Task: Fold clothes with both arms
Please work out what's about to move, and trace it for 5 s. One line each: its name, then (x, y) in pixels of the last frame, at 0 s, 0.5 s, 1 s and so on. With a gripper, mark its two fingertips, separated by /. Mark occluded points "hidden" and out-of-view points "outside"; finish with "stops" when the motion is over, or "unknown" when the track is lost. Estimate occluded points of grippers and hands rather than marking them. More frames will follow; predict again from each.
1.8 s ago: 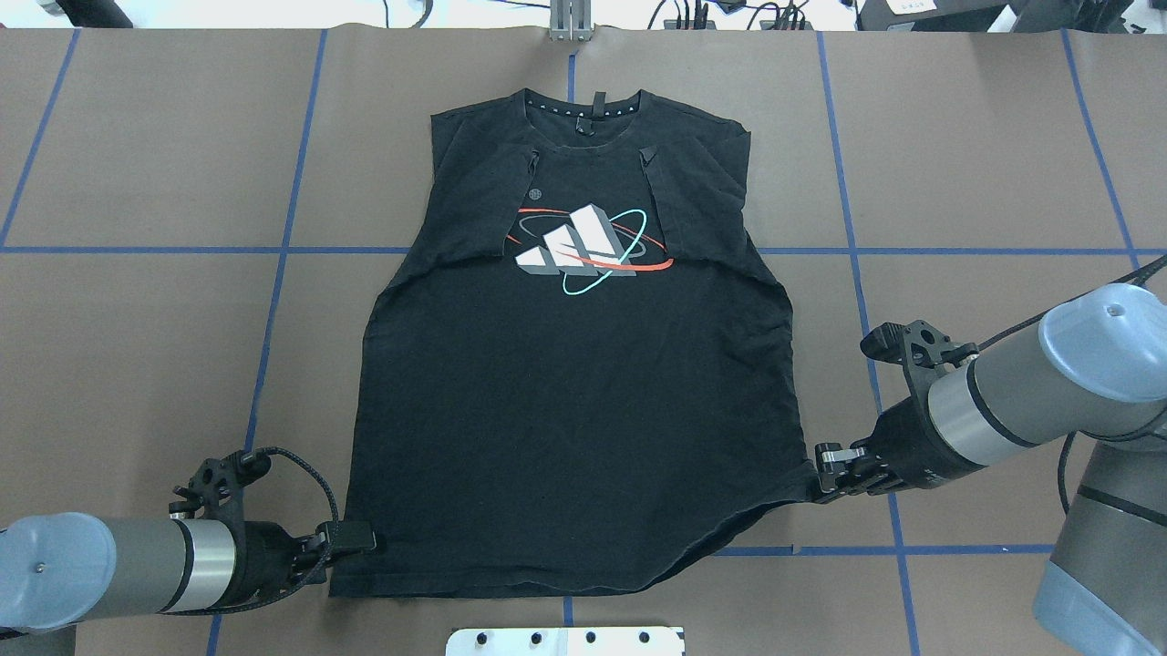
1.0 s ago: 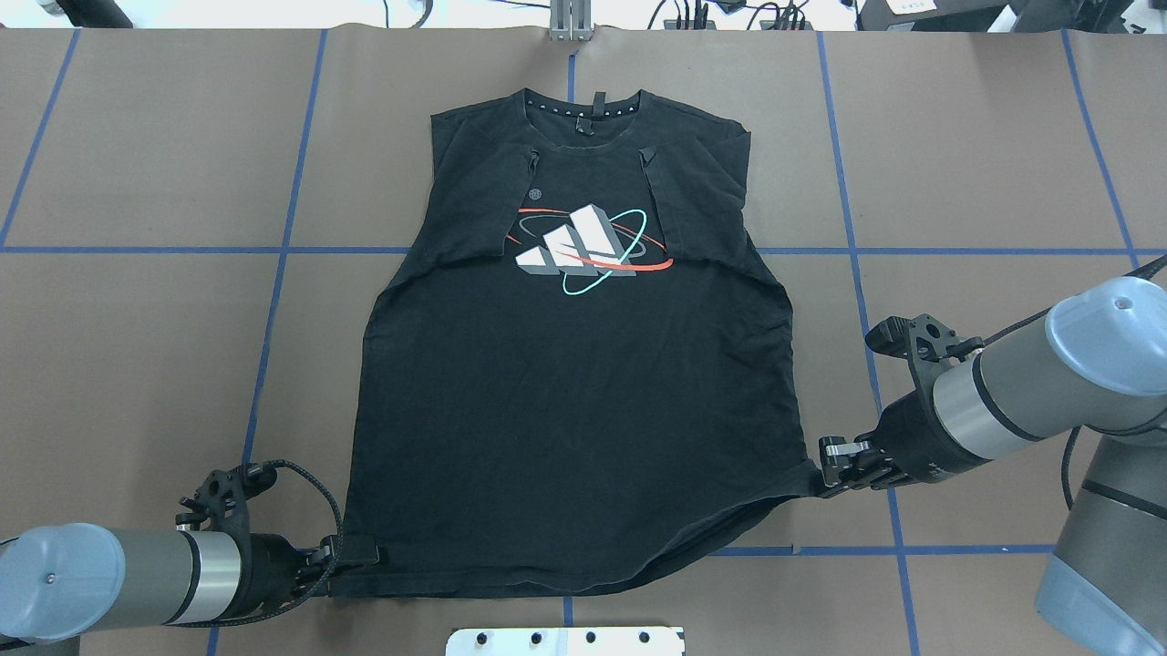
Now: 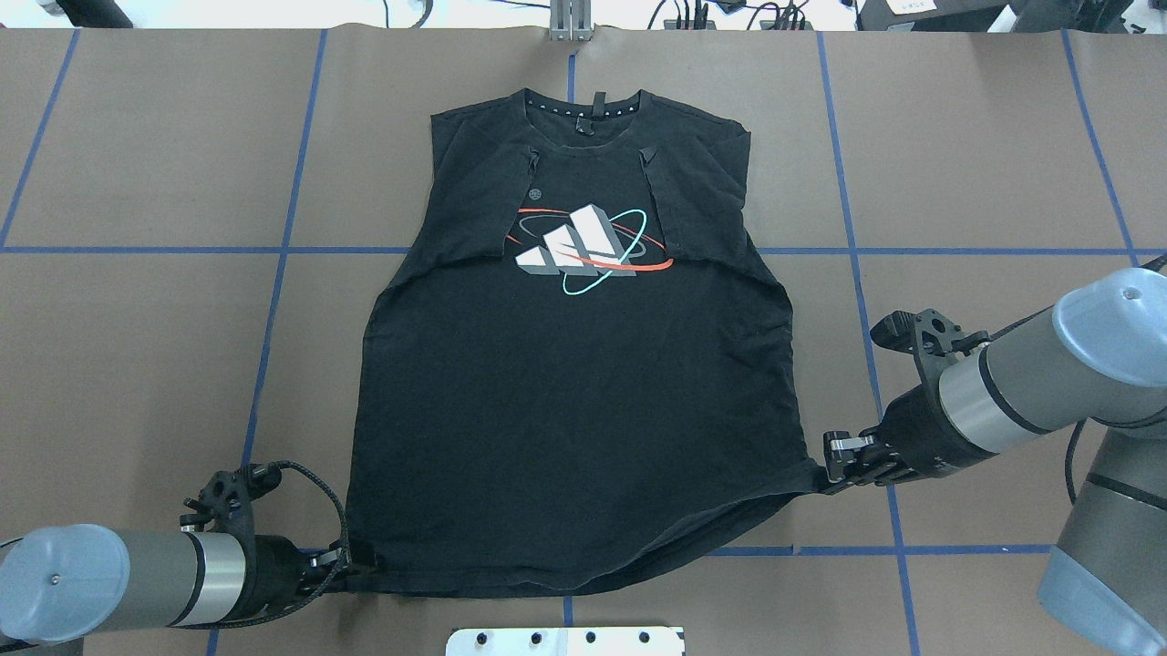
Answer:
black printed T-shirt: (576, 357) (576, 358) (573, 365) (571, 373) (575, 414) (579, 460) (576, 461) (570, 422) (567, 369) (565, 359) (562, 340)
robot's left gripper: (349, 579)/(386, 563) (367, 572)/(369, 571) (366, 570)/(367, 570) (337, 597)/(337, 597) outside outside outside (298, 554)/(298, 554) (322, 405)/(322, 405) (333, 323)/(333, 322) (329, 281)/(329, 280)
robot's right gripper: (821, 485)/(821, 485) (821, 485)/(821, 485) (821, 485)/(821, 485) (834, 507)/(834, 507) (895, 605)/(896, 606) outside (921, 593)/(922, 594) (862, 427)/(863, 427) (820, 337)/(820, 337) (803, 264)/(804, 264) (796, 228)/(796, 228)

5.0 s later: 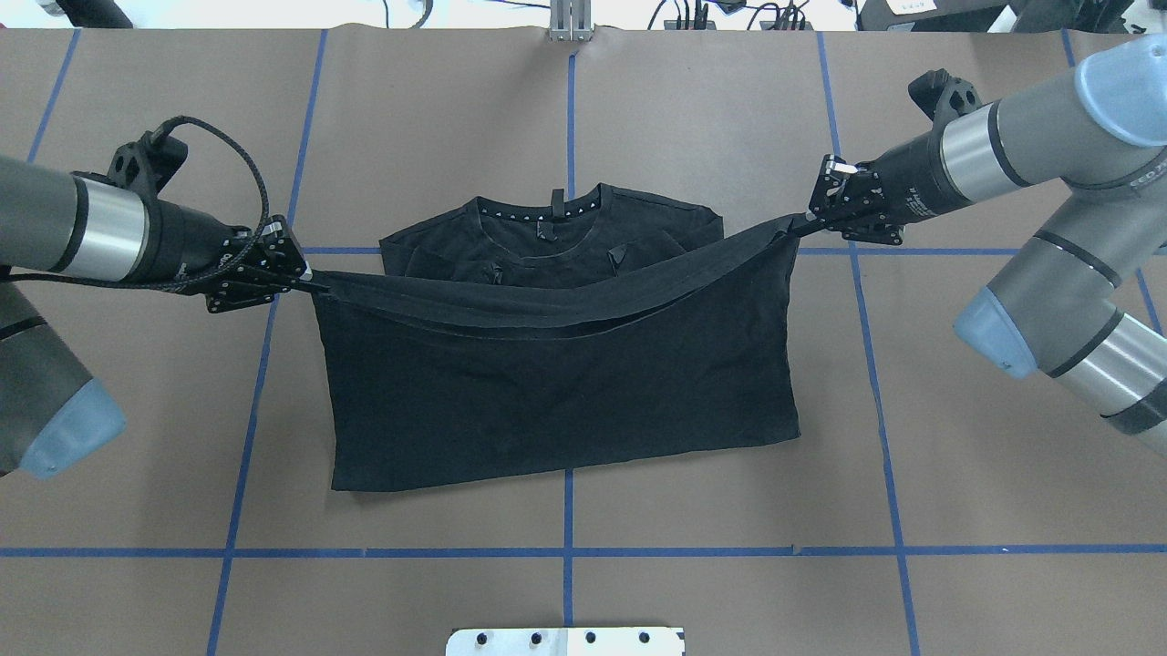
black printed T-shirt: (562, 341) (562, 335) (563, 330) stops
robot's left gripper: (327, 284)/(328, 284) (345, 248)/(346, 248) (335, 242)/(335, 242) (325, 233)/(325, 233) (342, 220)/(342, 220) (347, 219)/(347, 218) (344, 216)/(345, 215) (338, 213)/(343, 209) (314, 220)/(356, 187) (312, 217)/(361, 177) (316, 211)/(366, 169)
robot's right gripper: (795, 229)/(796, 230) (794, 211)/(795, 211) (789, 201)/(789, 201) (789, 192)/(789, 192) (775, 177)/(776, 178) (770, 175)/(771, 176) (770, 175)/(770, 175) (769, 176)/(771, 177) (755, 164)/(792, 196) (748, 217)/(798, 255) (759, 310)/(812, 342)

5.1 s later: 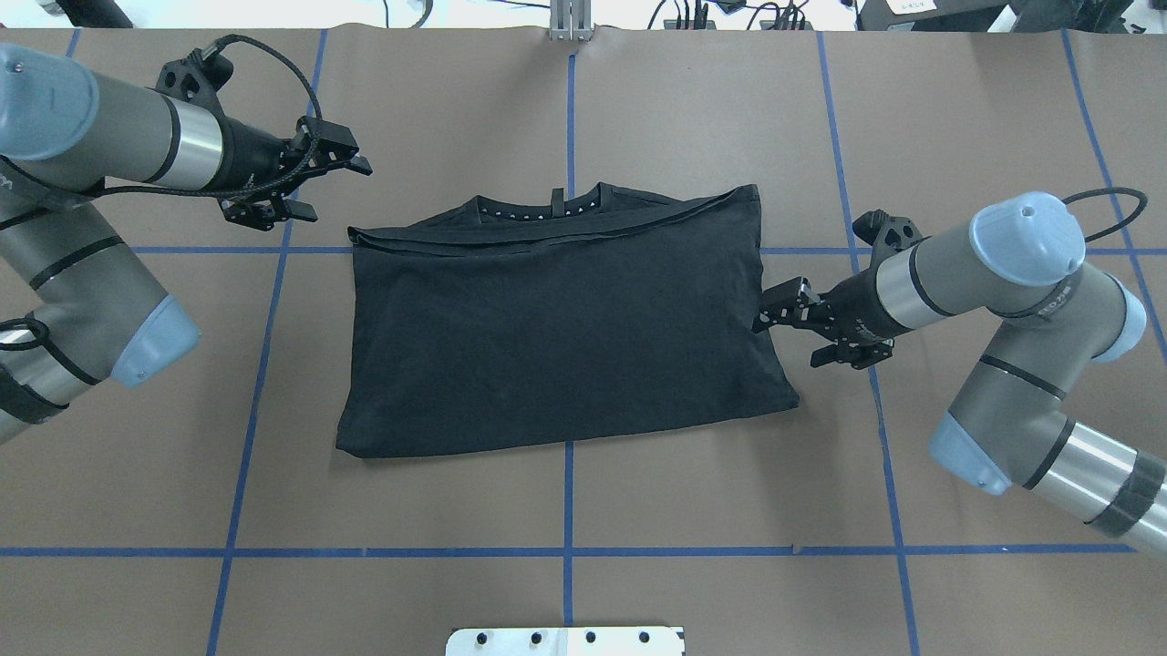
black printed T-shirt: (562, 323) (562, 323) (562, 323) (563, 333) (564, 348) (565, 362) (576, 397) (593, 444) (594, 454) stops
robot's left gripper: (317, 211)/(367, 168) (318, 209)/(369, 166) (318, 208)/(369, 165) (316, 209)/(367, 167) (314, 210)/(365, 168) (313, 210)/(364, 168) (313, 211)/(363, 169) (316, 215)/(367, 173) (330, 284)/(384, 246) (307, 378)/(363, 344) (300, 419)/(357, 387)
robot's right gripper: (757, 324)/(811, 356) (759, 364)/(814, 393) (756, 377)/(809, 405) (757, 386)/(798, 408) (768, 401)/(775, 404) (753, 447)/(756, 448) (726, 585)/(729, 586) (707, 632)/(730, 638) (687, 478)/(747, 503) (693, 388)/(748, 419) (683, 383)/(737, 414)

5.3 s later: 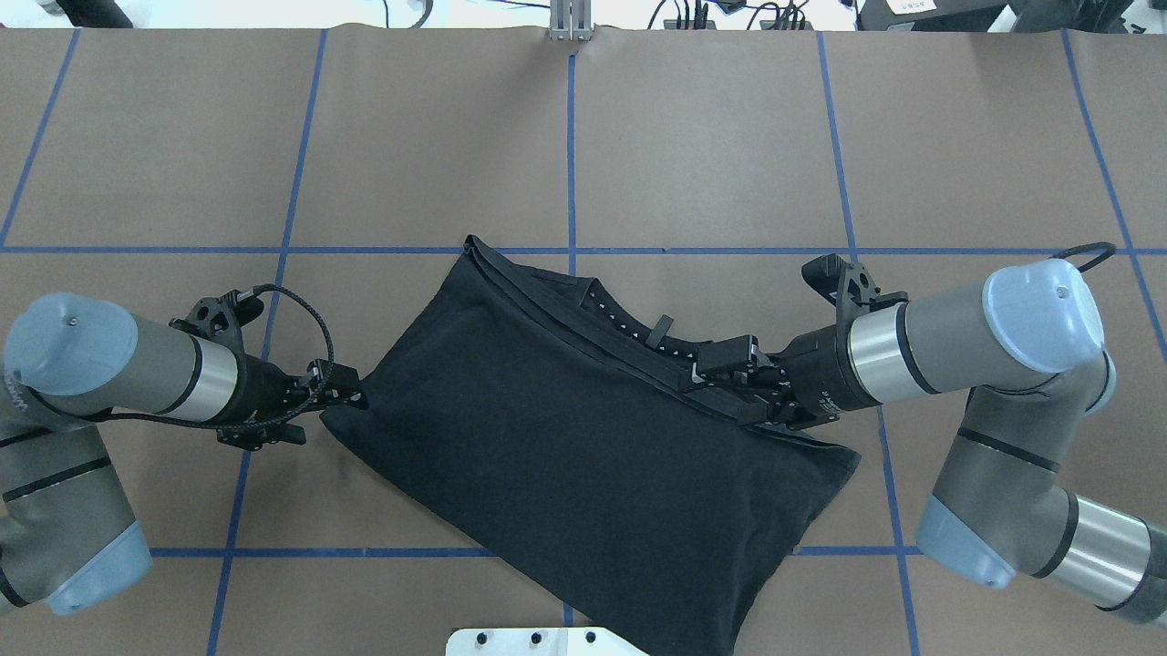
black printed T-shirt: (594, 454) (594, 454) (594, 454) (595, 454) (598, 453) (580, 424) (562, 393) (547, 356) (541, 328) (535, 321) (533, 322)
robot's left gripper: (306, 432)/(364, 400) (323, 435)/(381, 405) (327, 433)/(378, 406) (337, 431)/(373, 412) (357, 420)/(358, 420) (336, 362)/(337, 362) (370, 253)/(371, 252) (400, 177)/(401, 177) (426, 131)/(427, 130) (425, 122)/(427, 121) (402, 116)/(441, 90)
robot's right gripper: (681, 385)/(735, 416) (678, 383)/(733, 414) (679, 383)/(732, 413) (679, 382)/(733, 412) (681, 376)/(735, 407) (684, 371)/(738, 404) (694, 365)/(747, 398) (706, 352)/(758, 386) (714, 338)/(766, 374) (718, 336)/(768, 372) (724, 324)/(775, 359)

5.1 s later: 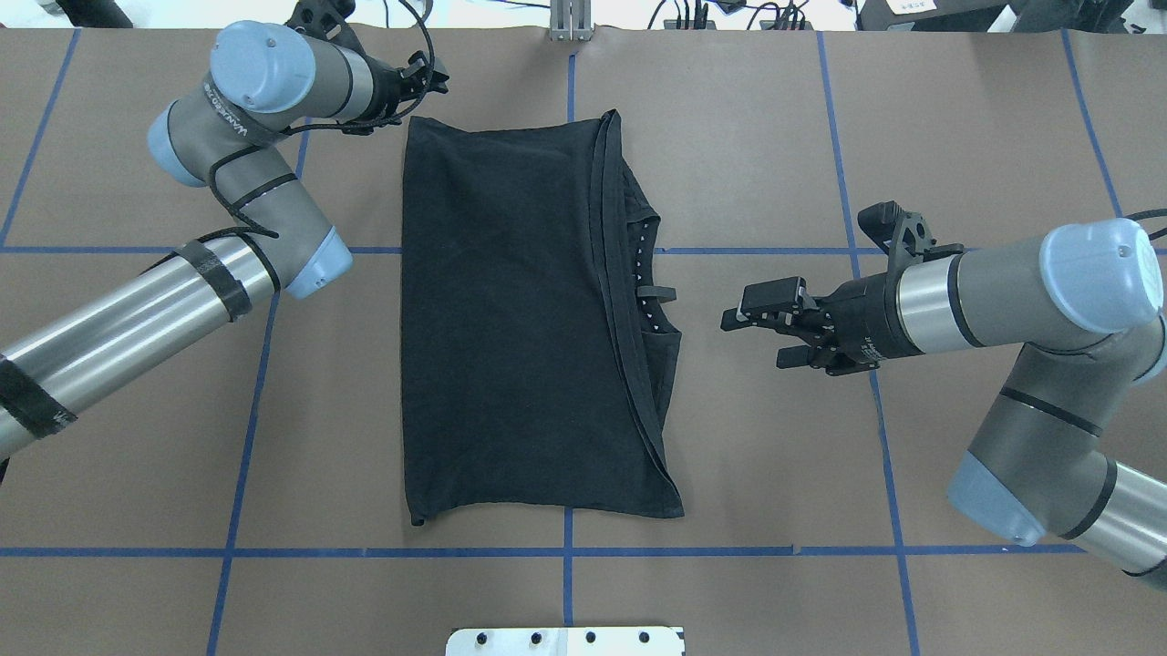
robot's left gripper: (396, 112)/(440, 82) (369, 123)/(419, 90) (336, 144)/(386, 112) (321, 155)/(371, 123) stops
robot's right gripper: (725, 321)/(776, 354) (706, 338)/(764, 354) (657, 378)/(724, 375) (632, 429)/(699, 411) (638, 440)/(703, 420) (645, 436)/(710, 417) (651, 430)/(716, 410) (665, 422)/(729, 402) (662, 420)/(727, 399) (645, 417)/(710, 397) (633, 408)/(698, 387)

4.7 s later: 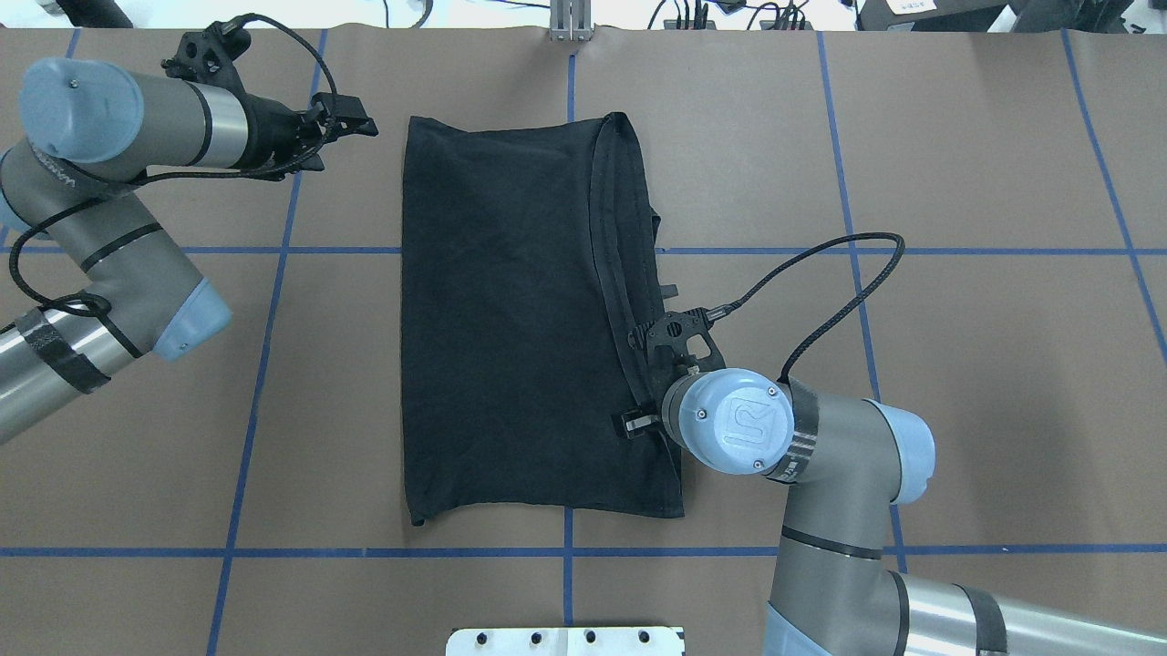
robot's right gripper: (638, 415)/(703, 394) (635, 402)/(699, 381) (647, 389)/(710, 369) (664, 376)/(727, 356) (659, 373)/(722, 351) (640, 378)/(704, 356) (637, 394)/(700, 371) (647, 388)/(710, 366) (655, 381)/(718, 360) (654, 376)/(717, 355) (645, 393)/(708, 371)

